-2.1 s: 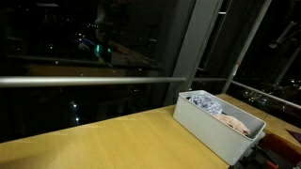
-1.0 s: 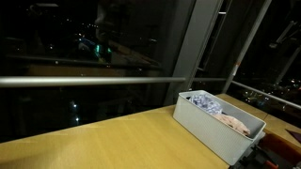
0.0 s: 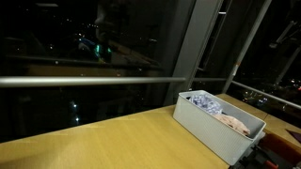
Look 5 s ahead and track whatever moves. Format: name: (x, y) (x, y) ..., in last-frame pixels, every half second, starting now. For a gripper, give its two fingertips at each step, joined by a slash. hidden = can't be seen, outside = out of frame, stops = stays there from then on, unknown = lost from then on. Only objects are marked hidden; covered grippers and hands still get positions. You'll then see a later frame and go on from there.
lilac checkered garment: (205, 105) (205, 105) (205, 105) (205, 105) (205, 106) (209, 105) (214, 103) (219, 102) (225, 87) (232, 68) (231, 57)
gripper: (286, 56)/(270, 55) (283, 56)/(268, 54) (256, 59)/(243, 58) (232, 82)/(221, 81) (218, 104)/(207, 103) (217, 122)/(206, 123) (217, 116)/(213, 116) (235, 93)/(235, 93) (249, 54)/(248, 54) outside outside

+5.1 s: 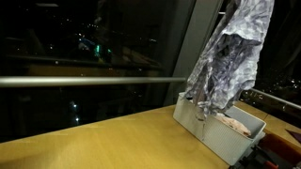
lilac checkered garment: (230, 55) (213, 50) (173, 59) (146, 72) (170, 83) (158, 110) (153, 129) (151, 143) stops
gripper: outside outside outside outside outside (182, 34)/(182, 34) (183, 74)/(183, 74) (200, 95)/(195, 97) (229, 96)/(220, 97) (244, 102)/(235, 104) (236, 107)/(228, 110)

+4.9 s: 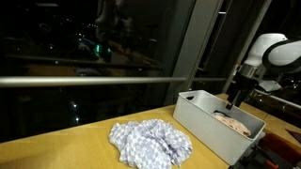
peach garment: (230, 125) (230, 125) (230, 127) (230, 129) (230, 129) (232, 125) (233, 116) (237, 98) (239, 64) (223, 41) (203, 31)
navy garment: (227, 120) (227, 120) (227, 121) (227, 123) (228, 123) (234, 123) (242, 124) (252, 116) (257, 89) (246, 66) (229, 55)
light grey knitted cloth: hidden hidden hidden hidden hidden hidden hidden hidden (227, 111) (218, 97) (203, 91)
white sock: (219, 115) hidden hidden hidden hidden hidden hidden (227, 80) (231, 44) (214, 20) (189, 12)
gripper: (237, 106)/(229, 109) (228, 118)/(220, 122) (222, 123)/(214, 127) (220, 130)/(214, 134) (219, 132)/(216, 133) (223, 124)/(223, 124) (233, 113)/(233, 113) (244, 86)/(244, 86) (252, 46)/(252, 46) (237, 18)/(237, 18) (215, 3)/(215, 3)

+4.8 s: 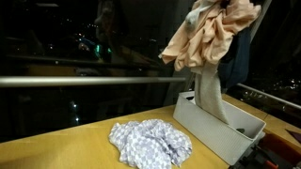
peach garment: (209, 32) (194, 30) (178, 28) (163, 31) (148, 58) (145, 87) (156, 109) (162, 116) (164, 117) (165, 119) (166, 119)
navy garment: (233, 56) (222, 52) (210, 48) (197, 50) (176, 80) (166, 107) (168, 131) (169, 140) (171, 140) stops
light grey knitted cloth: (209, 91) (195, 92) (180, 93) (167, 98) (158, 119) (152, 135) (150, 140) stops
white sock: (196, 14) (179, 10) (162, 6) (143, 19) (114, 101) (100, 135) stops
gripper: (222, 9)/(222, 9) outside outside outside (168, 32)/(168, 32) (158, 70)/(158, 70) (170, 99)/(170, 99) (185, 108)/(183, 109) (210, 87)/(205, 88) (224, 85)/(219, 88) (214, 101)/(209, 105)

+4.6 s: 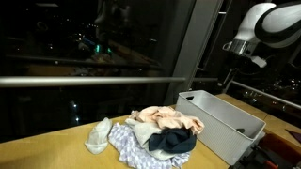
navy garment: (173, 140) (173, 140) (173, 140) (173, 140) (173, 140) (173, 140) (173, 140) (173, 140) (173, 140) (173, 140) (170, 146)
pink cloth: hidden hidden hidden hidden hidden hidden (236, 85) (223, 58) (198, 70) (187, 104) (177, 128)
gripper: (223, 88)/(218, 90) (213, 105)/(208, 109) (213, 119)/(208, 124) (208, 129)/(202, 134) (204, 131)/(201, 134) (214, 115)/(213, 116) (227, 78)/(226, 79) (214, 48)/(213, 49) (188, 60)/(187, 60) (188, 88)/(186, 86) (204, 93)/(203, 90)

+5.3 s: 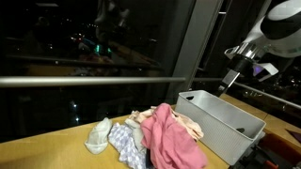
olive green sock: (239, 133) (239, 133) (239, 133) (239, 133) (239, 133) (239, 133) (239, 133) (241, 135) (238, 133) (236, 119) (229, 92)
rust red sock: hidden hidden hidden hidden hidden hidden hidden hidden hidden (224, 109) (216, 78)
gripper: (217, 96)/(217, 96) (220, 102)/(221, 104) (222, 108)/(222, 112) (226, 107)/(226, 112) (228, 110)/(227, 116) (226, 118)/(226, 124) (224, 114)/(223, 120) (222, 124)/(221, 132) (222, 131)/(221, 136) (223, 113)/(223, 114) (214, 83)/(214, 84)

